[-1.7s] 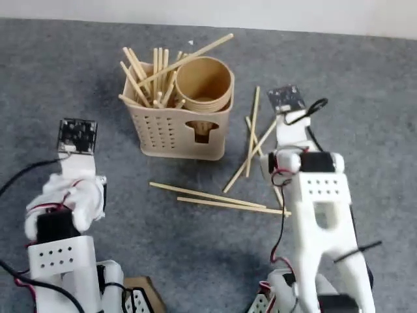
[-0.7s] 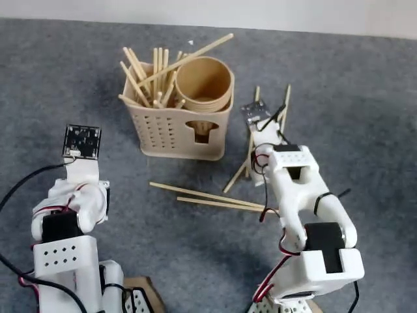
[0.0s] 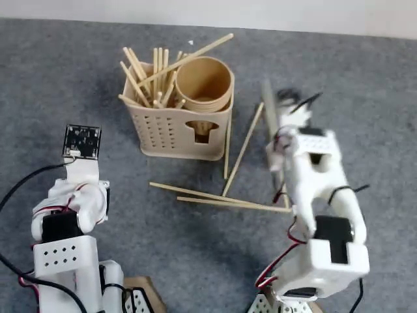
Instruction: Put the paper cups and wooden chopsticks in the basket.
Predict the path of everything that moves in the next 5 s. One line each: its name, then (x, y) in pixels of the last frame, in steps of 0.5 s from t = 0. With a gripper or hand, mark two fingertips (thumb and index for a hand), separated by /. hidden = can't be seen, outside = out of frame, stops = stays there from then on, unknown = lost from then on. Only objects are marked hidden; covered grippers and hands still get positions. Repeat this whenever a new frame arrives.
wooden chopstick: (278, 153) (259, 77) (222, 20) (135, 40) (147, 60) (156, 82) (164, 99) stops
wooden chopstick: (274, 129) (256, 65) (220, 17) (134, 36) (143, 57) (144, 85) (145, 108) stops
left gripper: (101, 207)/(88, 207) (101, 207)/(88, 207) (101, 208)/(88, 207) (102, 209)/(89, 208) (101, 208)/(88, 208) (98, 206)/(84, 205) (97, 196)/(82, 196) (109, 156)/(91, 156) (121, 116)/(99, 116) (131, 95)/(109, 95) (135, 100)/(120, 99)
right gripper: (274, 147)/(280, 145) (251, 65)/(260, 65) (212, 5)/(222, 5) (127, 32)/(137, 29) (143, 54)/(153, 50) (168, 66)/(184, 58) (192, 85)/(212, 75) (210, 134)/(227, 125) (228, 183)/(243, 176) (238, 213)/(253, 206) (238, 213)/(253, 206)

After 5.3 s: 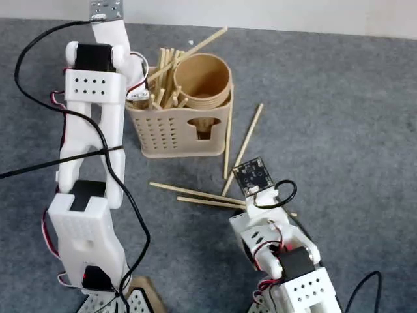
stack of brown paper cups: (203, 85) (191, 77) stops
wooden chopstick: (149, 108) (146, 121) stops
wooden chopstick: (208, 196) (208, 196) (208, 196) (208, 196) (208, 196) (208, 196) (208, 196) (207, 197) (211, 194) (218, 201) (218, 201)
wooden chopstick: (181, 58) (160, 59) stops
left gripper: (133, 101)/(124, 102) (127, 108)/(119, 111) (108, 87)/(92, 96) (74, 87)/(58, 98) (68, 158)/(53, 165) (85, 201)/(70, 206) stops
right gripper: (238, 213)/(253, 206) (238, 213)/(253, 206) (238, 213)/(253, 206) (240, 212)/(255, 206) (233, 212)/(246, 200) (220, 213)/(229, 192) (219, 213)/(226, 192) (220, 209)/(224, 196) (221, 197)/(225, 189) (222, 186)/(228, 173) (226, 200)/(234, 185)

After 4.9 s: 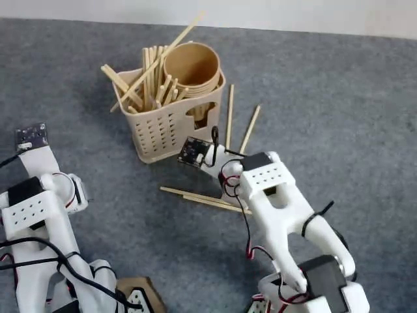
wooden chopstick: (218, 201) (218, 201) (218, 201) (217, 202) (217, 203) (205, 168) (198, 96) (163, 42) (149, 87) (150, 109) (150, 111)
wooden chopstick: (240, 210) (240, 210) (240, 210) (240, 211) (240, 210) (229, 178) (209, 112) (164, 56) (148, 95) (140, 116) (139, 119)
right gripper: (227, 200)/(235, 184) (224, 203)/(231, 188) (222, 207)/(228, 192) (219, 212)/(223, 197) (218, 210)/(220, 200) (212, 176)/(215, 169) (191, 93)/(200, 86) (155, 35)/(169, 32) (131, 57)/(143, 50) (162, 76)/(178, 66) (225, 127)/(246, 127)

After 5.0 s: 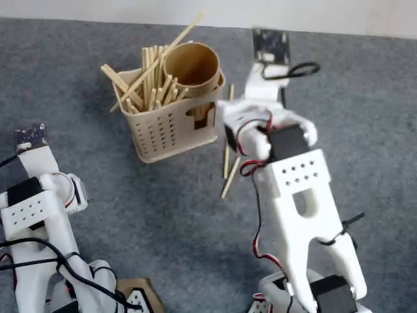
wooden chopstick: (229, 132) (229, 132) (229, 132) (233, 132) (231, 102) (223, 49) (128, 55) (130, 57) (138, 72) (145, 86) (150, 95)
wooden chopstick: (241, 151) (241, 151) (240, 151) (236, 149) (229, 126) stops
right gripper: (225, 127)/(246, 127) (221, 158)/(242, 162) (218, 143)/(245, 147) (227, 142)/(240, 144) (227, 112)/(235, 113) (217, 44)/(227, 44) (121, 53)/(130, 50) (124, 54)/(133, 51) (161, 88)/(173, 89) (197, 123)/(214, 127) (220, 143)/(237, 148)

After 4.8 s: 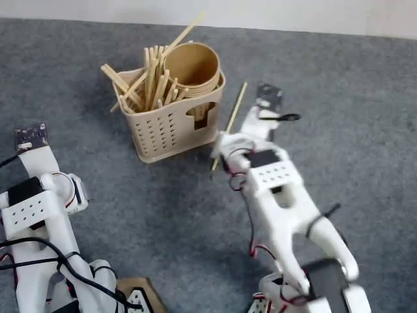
wooden chopstick: (229, 126) (233, 125) (236, 124) (217, 109) (183, 85) (149, 65) (121, 68) (131, 88) (135, 107) stops
left gripper: (85, 201)/(70, 206) (85, 201)/(70, 206) (85, 201)/(70, 206) (85, 201)/(70, 206) (85, 201)/(70, 206) (85, 201)/(70, 206) (85, 201)/(70, 206) (85, 201)/(70, 206) (83, 198)/(68, 203) (76, 195)/(61, 200) (78, 202)/(63, 205)
right gripper: (218, 143)/(238, 149) (223, 142)/(237, 146) (227, 141)/(236, 143) (208, 119)/(216, 120) (175, 84)/(184, 83) (142, 61)/(152, 57) (120, 78)/(130, 73) (126, 76)/(142, 64) (143, 85)/(160, 71) (208, 124)/(228, 113) (268, 164)/(288, 160)

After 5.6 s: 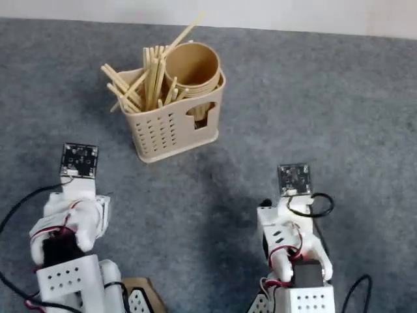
beige plastic basket: (171, 109) (171, 109) (171, 109) (171, 109) (171, 109) (173, 108) (175, 105) (178, 101) (179, 99) stops
stack of brown paper cups: (193, 75) (193, 75) (193, 75) (193, 75) (193, 75) (195, 76) (198, 75) (202, 74) (203, 73) stops
wooden chopstick: (160, 102) (160, 102) (160, 102) (160, 102) (160, 102) (163, 102) hidden hidden hidden hidden (169, 95)
wooden chopstick: (135, 107) (135, 107) (135, 107) hidden hidden hidden hidden (140, 94) (141, 91) hidden hidden
left gripper: (99, 218)/(85, 217) (122, 158)/(106, 153) (146, 97)/(128, 88) (161, 69)/(143, 57) (169, 70)/(152, 57) (172, 70)/(161, 61) (176, 68)/(168, 61) (180, 67)/(173, 60) (181, 66)/(173, 58) (181, 65)/(167, 53) (177, 64)/(161, 51)
human hand: outside outside outside outside outside outside outside outside outside (348, 125)/(323, 98) (266, 123)/(214, 94)

